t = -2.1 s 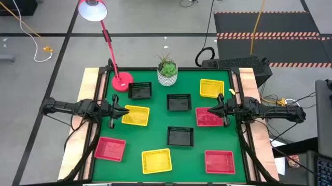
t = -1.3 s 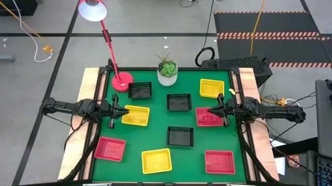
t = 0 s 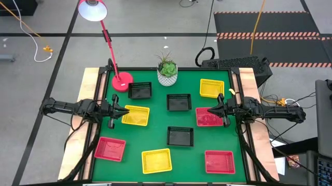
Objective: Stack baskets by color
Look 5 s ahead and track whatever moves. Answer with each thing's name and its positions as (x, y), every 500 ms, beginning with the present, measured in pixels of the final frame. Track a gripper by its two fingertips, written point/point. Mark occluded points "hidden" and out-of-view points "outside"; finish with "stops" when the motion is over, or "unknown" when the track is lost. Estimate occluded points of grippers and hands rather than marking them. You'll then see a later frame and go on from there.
pink basket: (209, 117) (209, 117) (209, 117) (209, 117) (209, 117) (209, 117) (209, 117) (209, 117) (210, 117) (213, 116) (216, 124)
robot's left gripper: (130, 111)/(129, 113) (130, 111)/(129, 113) (130, 111)/(129, 113) (131, 107)/(131, 110) (132, 104)/(132, 114) (134, 102)/(135, 112) (142, 102)/(143, 113) (150, 95)/(153, 106) (151, 91)/(155, 101) stops
robot's right gripper: (208, 111)/(208, 111) (208, 111)/(208, 111) (208, 108)/(208, 107) (205, 109)/(205, 100) (195, 110)/(196, 98) (199, 117)/(199, 105) (208, 123)/(208, 112) (213, 130)/(214, 119) (212, 128)/(212, 124) (215, 127)/(215, 127) (214, 131)/(214, 131)

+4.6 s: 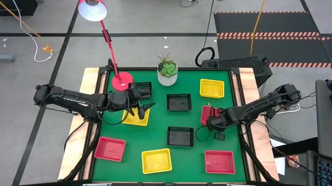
pink basket: (214, 116) (216, 126) (219, 136) (221, 149) (223, 157) (223, 159) (222, 156) (222, 155) (221, 154) (221, 152) (219, 139)
pink basket: (219, 162) (219, 162) (219, 162) (219, 162) (219, 162) (219, 162) (220, 159) (222, 156) (221, 155) (221, 152) (219, 140)
robot's left gripper: (151, 93)/(155, 103) (151, 91)/(155, 101) (149, 85)/(154, 95) (150, 82)/(155, 91) (151, 81)/(155, 90) (151, 84)/(156, 94) stops
robot's right gripper: (215, 127)/(215, 127) (215, 135)/(215, 135) (224, 151)/(224, 151) (226, 166)/(226, 166) (229, 173)/(229, 173) (230, 174)/(230, 174) (229, 170)/(229, 170) (226, 169)/(226, 165) (223, 172)/(223, 166) (224, 170)/(225, 164) (221, 152)/(221, 151)

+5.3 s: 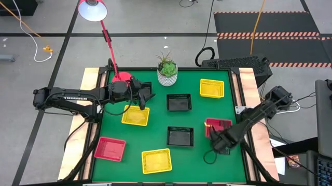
pink basket: (218, 129) (215, 117) (213, 110) stops
pink basket: (218, 129) (215, 117) (213, 110) stops
yellow basket: (136, 115) (136, 115) (136, 115) (136, 115) (136, 115) (136, 115) (136, 115) (136, 115) (141, 112) (154, 104) (166, 96)
robot's left gripper: (151, 85)/(155, 94) (152, 86)/(156, 95) (152, 86)/(156, 95) (152, 86)/(156, 95) (154, 92)/(156, 102) (143, 110)/(145, 122) (140, 112)/(142, 123) (135, 119)/(135, 127) (133, 120)/(133, 125) (142, 120)/(142, 121) (161, 105)/(161, 105)
robot's right gripper: (220, 137)/(220, 137) (215, 125)/(215, 125) (213, 119)/(213, 119) (213, 120)/(214, 119) (212, 121)/(213, 115) (200, 120)/(200, 114) (196, 120)/(194, 113) (199, 121)/(199, 115) (199, 121)/(198, 115) (197, 120)/(197, 114) (198, 107)/(200, 101)

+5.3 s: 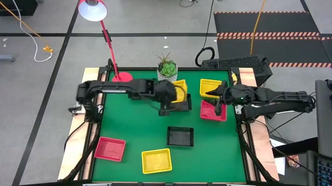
yellow basket: (174, 91) (187, 86) (200, 80) (202, 81) (197, 88) (196, 89) (196, 89) (196, 89) (198, 89) (207, 87) (215, 85)
robot's left gripper: (172, 100)/(172, 100) (194, 89)/(194, 89) (204, 85)/(204, 85) (204, 87)/(204, 87) (204, 85)/(205, 90) (188, 79)/(188, 86) (188, 87)/(188, 94) (179, 72)/(180, 81) (164, 75)/(166, 83) (160, 94)/(161, 101) (159, 97)/(160, 103)
robot's right gripper: (205, 98)/(207, 92) (211, 107)/(213, 102) (213, 107)/(214, 103) (213, 107)/(214, 102) (213, 108)/(215, 103) (213, 108)/(214, 102) (203, 102)/(203, 95) (201, 101)/(200, 94) (201, 95)/(200, 91) (203, 89)/(203, 89) (214, 88)/(214, 88)

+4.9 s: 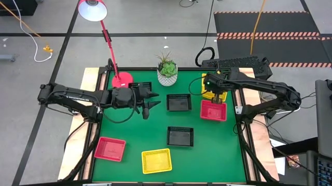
black basket: (180, 136) (180, 136) (180, 136) (180, 136) (180, 136) (180, 136) (180, 136) (180, 135) (180, 129) (179, 117) (180, 101)
robot's left gripper: (159, 96)/(161, 102) (157, 99)/(159, 105) (157, 98)/(159, 105) (157, 98)/(159, 105) (156, 94)/(159, 100) (153, 96)/(156, 102) (152, 96)/(155, 101) (153, 96)/(155, 102) (157, 95)/(160, 101) (151, 92)/(153, 98) (150, 92)/(152, 98)
robot's right gripper: (214, 88)/(214, 88) (214, 91)/(214, 91) (215, 92)/(215, 91) (212, 94)/(213, 88) (189, 108)/(189, 101) (184, 127)/(183, 121) (184, 129)/(183, 122) (183, 128)/(183, 124) (182, 121)/(182, 121) (181, 98)/(181, 98) (185, 89)/(185, 89)

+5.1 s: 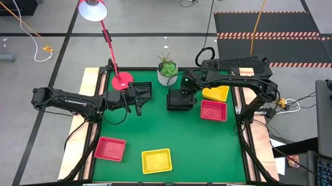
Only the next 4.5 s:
robot's left gripper: (150, 92)/(152, 98) (151, 96)/(152, 102) (142, 98)/(144, 103) (143, 95)/(146, 100) (141, 89)/(145, 94) (139, 95)/(142, 100) (133, 96)/(136, 101) (133, 92)/(135, 98) (131, 86)/(132, 91) (133, 87)/(133, 92)
robot's right gripper: (185, 90)/(185, 90) (182, 90)/(182, 88) (182, 100)/(182, 93) (182, 100)/(182, 95) (180, 103)/(181, 98) (178, 95)/(178, 90) (177, 96)/(178, 90) (175, 95)/(176, 89) (173, 100)/(173, 94) (174, 99)/(174, 93)

